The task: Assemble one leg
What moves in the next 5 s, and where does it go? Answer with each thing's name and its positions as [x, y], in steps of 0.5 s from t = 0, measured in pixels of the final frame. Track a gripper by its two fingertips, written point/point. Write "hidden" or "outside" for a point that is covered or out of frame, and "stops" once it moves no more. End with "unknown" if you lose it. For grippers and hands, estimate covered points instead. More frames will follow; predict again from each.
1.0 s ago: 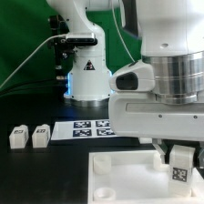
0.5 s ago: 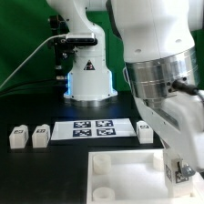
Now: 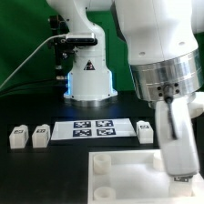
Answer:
white square tabletop: [145, 178] [144, 178] [144, 178] [144, 178] [144, 178] [145, 178] [144, 177] [144, 173] [142, 175] [142, 179] [142, 179]
gripper: [185, 162]/[187, 172] [185, 160]/[189, 176] [178, 159]/outside [165, 166]/outside [160, 169]/[200, 167] [167, 167]/[187, 170] [171, 161]/[178, 171] [174, 159]/[172, 170] [177, 156]/[171, 174] [188, 139]/[183, 161] [188, 141]/[183, 163]

